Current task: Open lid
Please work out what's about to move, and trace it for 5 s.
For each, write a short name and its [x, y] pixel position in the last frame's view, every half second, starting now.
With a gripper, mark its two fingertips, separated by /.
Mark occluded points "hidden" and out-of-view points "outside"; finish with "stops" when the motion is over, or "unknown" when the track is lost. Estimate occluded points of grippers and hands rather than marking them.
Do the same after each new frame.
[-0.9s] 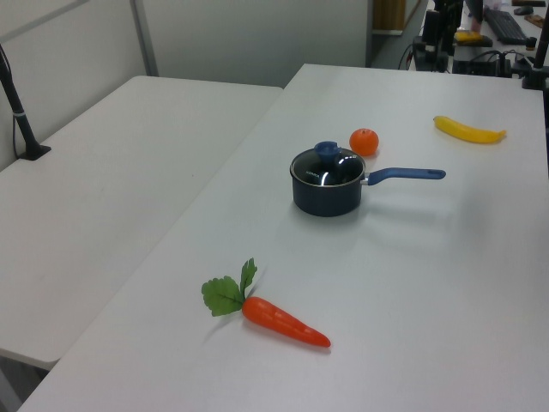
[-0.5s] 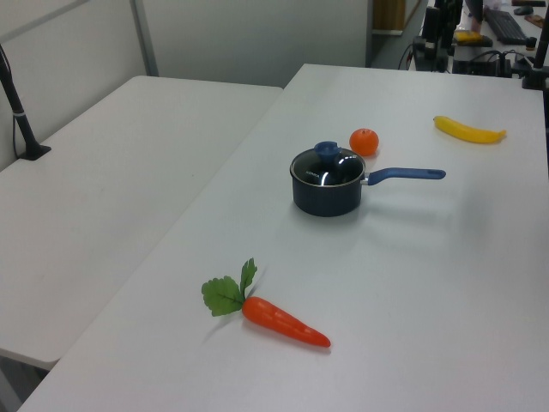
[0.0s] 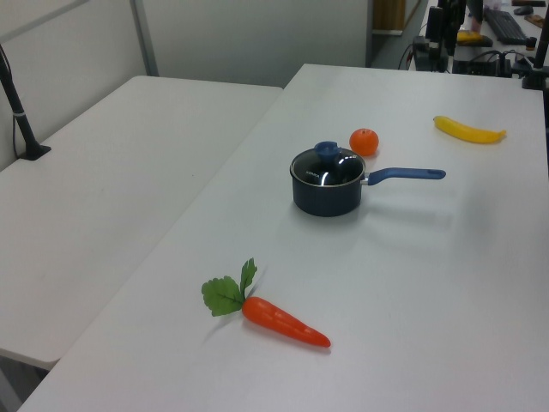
glass lid with blue knob: [328, 166] [328, 166] [328, 166] [328, 166] [328, 166] [328, 166] [326, 165] [329, 154] [359, 130] [402, 129] [411, 155]
gripper: [448, 49]/[433, 60] [450, 50]/[434, 60] [407, 66]/[389, 72] [367, 106]/[341, 109] [349, 128]/[316, 127] [341, 148]/[309, 150] [334, 155]/[312, 157] [331, 146]/[310, 147] [366, 116]/[346, 118] [412, 115]/[396, 120] [415, 145]/[400, 151]

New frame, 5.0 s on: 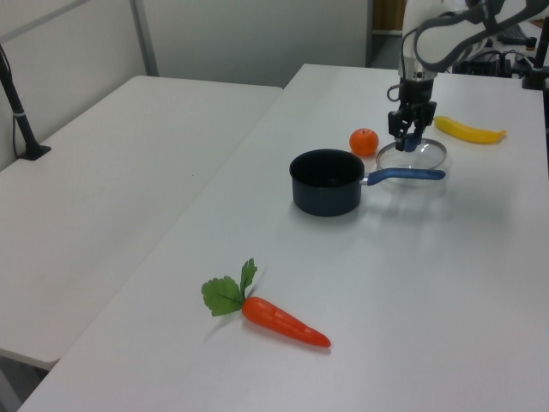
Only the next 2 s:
gripper: [415, 144]/[400, 149] [411, 150]/[396, 155] [411, 151]/[395, 156] [414, 157]/[395, 163] [417, 146]/[393, 154]

